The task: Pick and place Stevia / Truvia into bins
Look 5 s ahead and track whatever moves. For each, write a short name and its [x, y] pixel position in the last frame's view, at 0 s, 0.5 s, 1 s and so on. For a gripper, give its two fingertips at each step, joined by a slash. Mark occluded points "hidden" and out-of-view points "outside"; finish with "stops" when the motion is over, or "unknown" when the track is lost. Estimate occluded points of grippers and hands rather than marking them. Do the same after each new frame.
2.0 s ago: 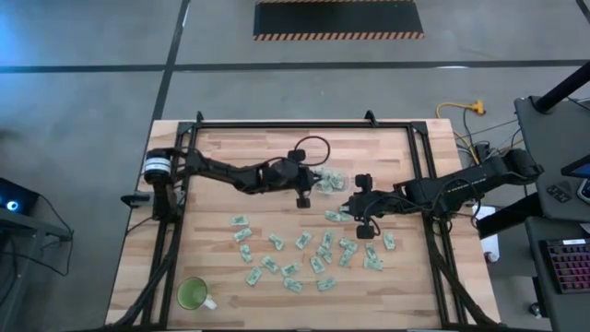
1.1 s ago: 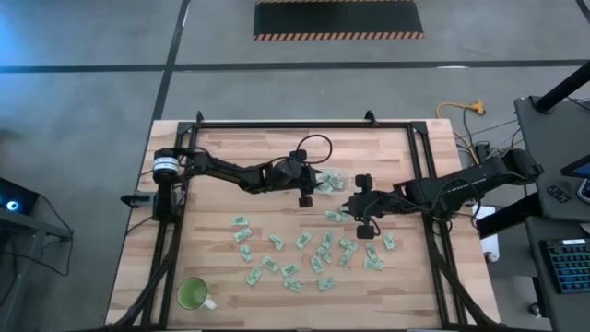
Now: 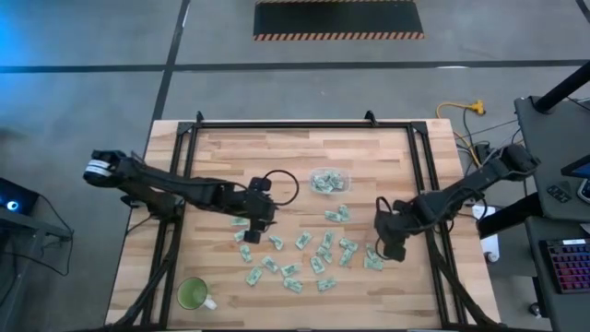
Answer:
green sweetener packet: hidden hidden hidden hidden hidden [362, 199] [354, 191] [345, 181] [337, 177] [334, 181] [334, 182]
robot's left gripper: [278, 209]/[276, 220] [269, 215]/[268, 226] [269, 217]/[268, 228] [270, 217]/[268, 228] [270, 217]/[268, 228] [272, 217]/[271, 228] [277, 216]/[276, 227] [277, 216]/[276, 227] [277, 216]/[276, 227] [250, 211]/[250, 221] [239, 212]/[240, 221]
robot's right gripper: [389, 239]/[390, 236] [385, 244]/[386, 240] [389, 244]/[391, 235] [385, 237]/[388, 229] [386, 234]/[387, 233] [366, 209]/[366, 208] [346, 188]/[346, 188] [342, 175]/[342, 175] [336, 181]/[337, 176] [332, 189]/[334, 180] [331, 198]/[332, 190]

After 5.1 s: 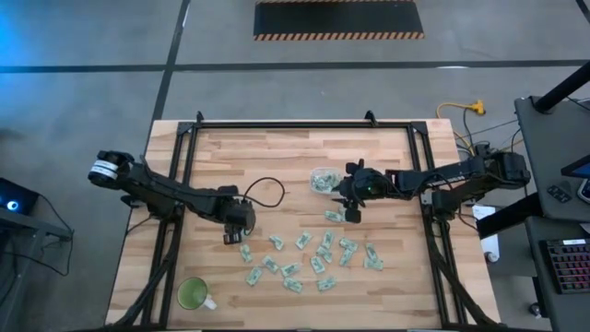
green sweetener packet: hidden hidden hidden hidden [295, 190] [317, 168] [324, 173] stops
robot's left gripper: [240, 213]/[241, 222] [236, 215]/[237, 224] [239, 219]/[239, 220] [273, 214]/[273, 215] [296, 184]/[296, 185] [317, 166]/[317, 166] [323, 169]/[323, 170] [321, 166]/[323, 177] [314, 179]/[316, 191] [307, 200]/[306, 214] [294, 226]/[291, 239]
robot's right gripper: [331, 199]/[332, 191] [331, 202]/[331, 194] [331, 204]/[331, 197] [340, 230]/[338, 223] [349, 244]/[346, 237] [348, 243]/[346, 237] [349, 243]/[347, 237] [348, 239]/[346, 233] [349, 222]/[349, 216] stops

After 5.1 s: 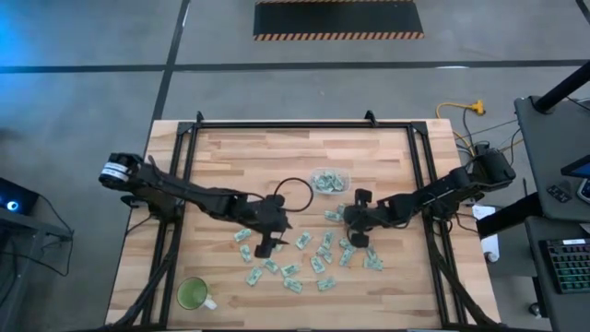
green sweetener packet: [343, 212] [345, 213] [344, 219] [343, 219] hidden [345, 199] [339, 175] [336, 182] stops
robot's left gripper: [291, 229]/[288, 242] [287, 234]/[285, 248] [287, 234]/[284, 247] [286, 234]/[284, 247] [285, 232]/[283, 246] [285, 232]/[283, 246] [286, 233]/[284, 246] [291, 227]/[289, 241] [306, 234]/[303, 247] stops
robot's right gripper: [346, 219]/[346, 218] [345, 227]/[345, 227] [344, 222]/[344, 221] [342, 222]/[343, 214] [343, 222]/[343, 222] [342, 191]/[342, 191] [337, 176]/[338, 174] [333, 190]/[335, 181] [341, 230]/[339, 222] stops

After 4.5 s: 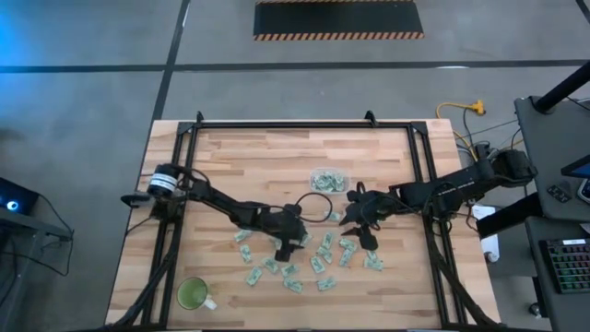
green sweetener packet: [303, 240] [302, 239] [303, 240] [305, 236] [314, 208] [323, 177] [324, 180] stops
robot's left gripper: [307, 234]/[304, 246] [306, 233]/[304, 244] [305, 237]/[304, 241] [307, 237]/[307, 238] [318, 202]/[318, 203] [323, 173]/[323, 173] [324, 176]/[325, 179] [323, 175]/[326, 185] [307, 204]/[307, 215] [287, 219]/[287, 230] [285, 213]/[286, 224]
robot's right gripper: [342, 234]/[340, 226] [342, 234]/[340, 226] [342, 234]/[340, 226] [342, 234]/[340, 226] [341, 233]/[339, 226] [341, 233]/[339, 226] [340, 233]/[339, 226] [340, 231]/[339, 224] [332, 224]/[331, 217] [335, 221]/[335, 216] [337, 218]/[337, 217]

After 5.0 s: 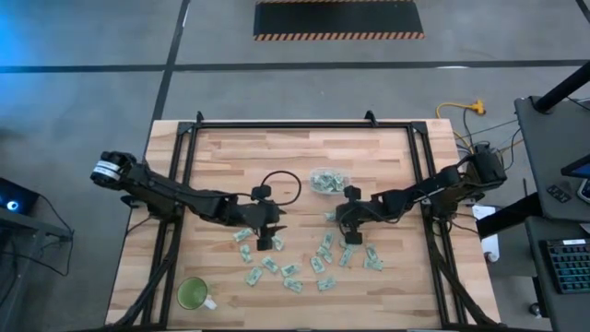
green sweetener packet: [333, 217] [336, 199] [338, 182] [337, 176] [335, 179] stops
green sweetener packet: [276, 242] [276, 242] [276, 242] [276, 242] [276, 242] [276, 242] [276, 242] [276, 242] hidden hidden [327, 178]
robot's left gripper: [285, 213]/[286, 224] [282, 212]/[283, 223] [282, 210]/[283, 221] [282, 210]/[283, 221] [277, 214]/[278, 225] [279, 234]/[277, 245] [281, 240]/[278, 250] [281, 241]/[280, 245] [289, 236]/[289, 236] [311, 188]/[311, 188] [327, 175]/[327, 176]
robot's right gripper: [337, 218]/[337, 217] [334, 213]/[334, 213] [340, 177]/[340, 177] [339, 176]/[340, 175] [336, 185]/[338, 178] [334, 217]/[333, 210] [336, 228]/[335, 223] stops

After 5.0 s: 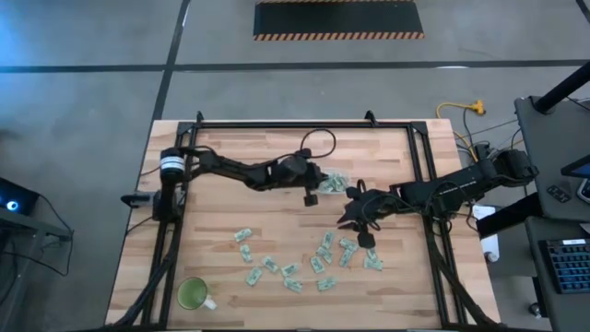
green sweetener packet: [348, 244] [348, 244] [348, 244] [348, 244] [348, 244] [346, 245] [347, 239] [348, 232] [346, 206] [343, 179] [338, 176]
robot's left gripper: [327, 175]/[327, 176] [326, 172]/[326, 175] [317, 175]/[319, 186] [303, 208]/[303, 219] [300, 220]/[299, 232] stops
robot's right gripper: [339, 228]/[338, 224] [339, 228]/[339, 224] [349, 237]/[348, 234] [353, 244]/[352, 241] [352, 244]/[352, 241] [350, 245]/[349, 242] [352, 232]/[352, 229] [352, 233]/[352, 233] [349, 212]/[349, 212] [349, 175]/[349, 175] [342, 178]/[342, 178]

